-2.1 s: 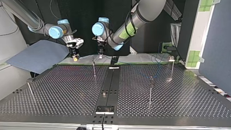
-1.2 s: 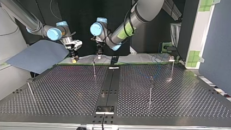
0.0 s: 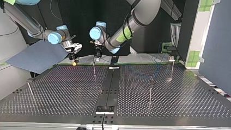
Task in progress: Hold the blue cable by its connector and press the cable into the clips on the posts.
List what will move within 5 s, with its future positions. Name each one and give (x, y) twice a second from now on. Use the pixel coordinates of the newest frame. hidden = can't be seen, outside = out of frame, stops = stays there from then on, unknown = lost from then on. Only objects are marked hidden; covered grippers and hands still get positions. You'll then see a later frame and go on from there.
robot's left gripper: (98, 61) (99, 62) (97, 66) (99, 67) (99, 67) (102, 65) (102, 69) (103, 71) (105, 69) (104, 69) (100, 59)
robot's right gripper: (76, 62) (77, 62) (76, 64) (77, 63) (77, 63) (77, 64) (76, 65) (74, 66) stops

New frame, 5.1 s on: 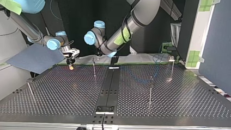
robot's left gripper: (99, 58) (95, 57) (95, 57) (95, 55) (92, 53) (91, 50) (94, 50) (100, 55) (108, 54) (116, 46) (122, 38)
robot's right gripper: (73, 66) (73, 66) (73, 66) (73, 66) (73, 65) (74, 65) (74, 65) (73, 65) (72, 65) (70, 63) (64, 66)

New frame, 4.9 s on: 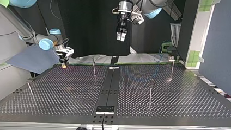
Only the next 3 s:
robot's left gripper: (121, 40) (125, 33) stops
robot's right gripper: (66, 65) (60, 71) stops

